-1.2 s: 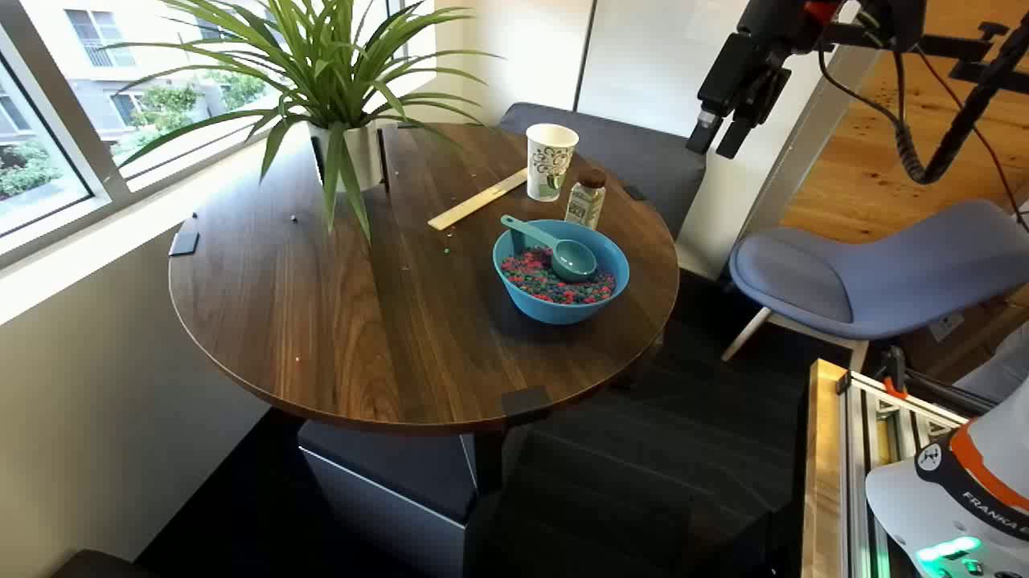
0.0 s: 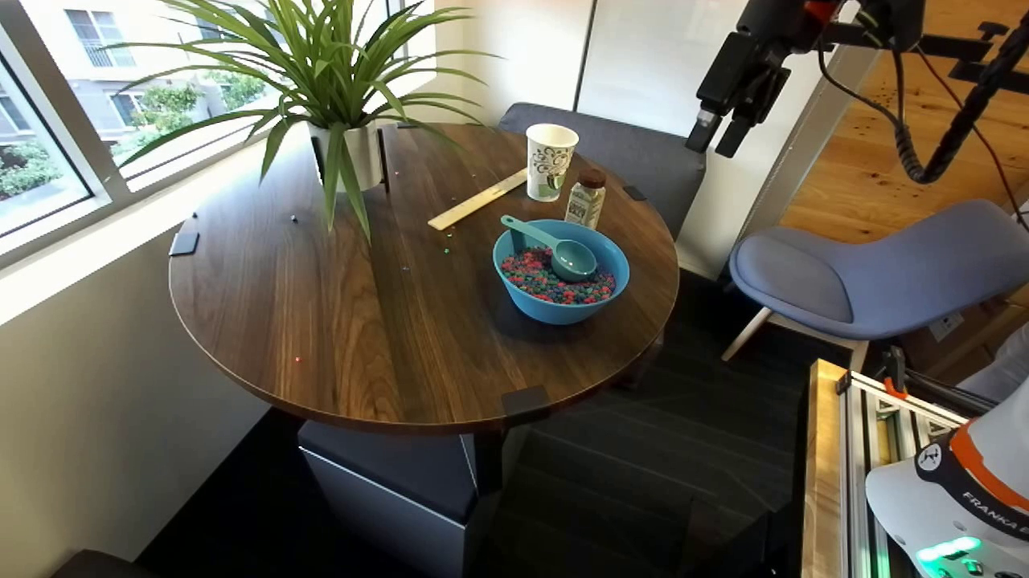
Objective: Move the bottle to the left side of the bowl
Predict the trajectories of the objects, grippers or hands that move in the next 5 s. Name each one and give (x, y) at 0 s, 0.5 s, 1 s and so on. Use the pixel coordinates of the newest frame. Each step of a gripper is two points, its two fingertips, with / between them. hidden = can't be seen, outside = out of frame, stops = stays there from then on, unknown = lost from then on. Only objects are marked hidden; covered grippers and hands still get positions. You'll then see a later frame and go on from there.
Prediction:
small bottle with brown cap: (585, 202) (585, 202) (585, 202) (585, 202) (585, 202) (586, 202) (586, 197) (584, 142) (551, 103) (494, 118) (452, 181)
gripper: (722, 155)/(695, 152) (694, 125)/(658, 124) (637, 148)/(600, 148) (612, 173)/(575, 177) (617, 185)/(581, 198) (611, 185)/(580, 198) (598, 192)/(580, 200) (611, 133)/(592, 141) (534, 82)/(513, 89) (524, 83)/(502, 89) (466, 167)/(443, 181)

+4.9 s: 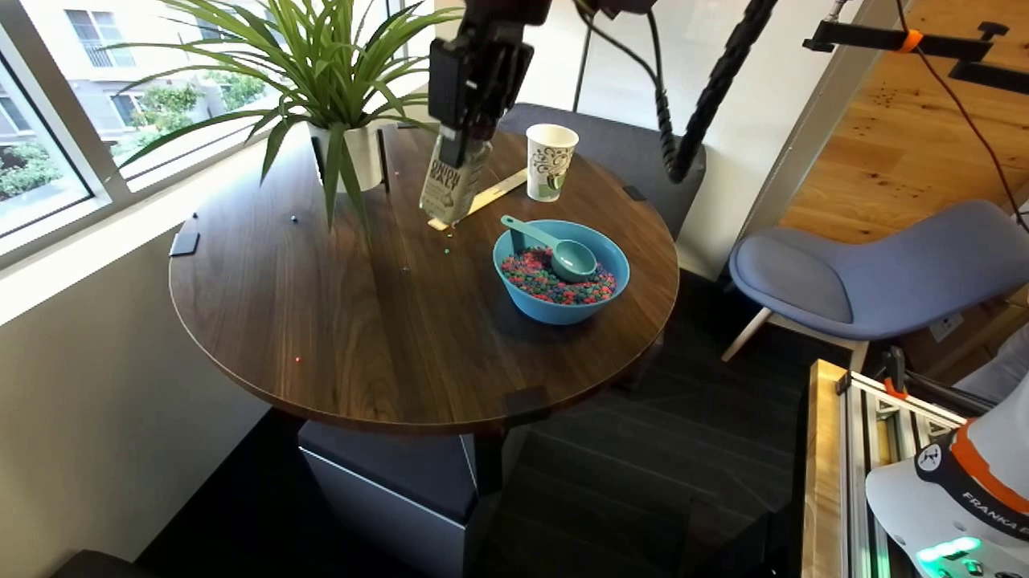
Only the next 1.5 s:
small bottle with brown cap: (455, 175) (435, 220) (414, 264) (400, 294)
gripper: (474, 152)/(451, 164) (429, 235)/(406, 256) (412, 273)/(388, 295) (422, 254)/(379, 292)

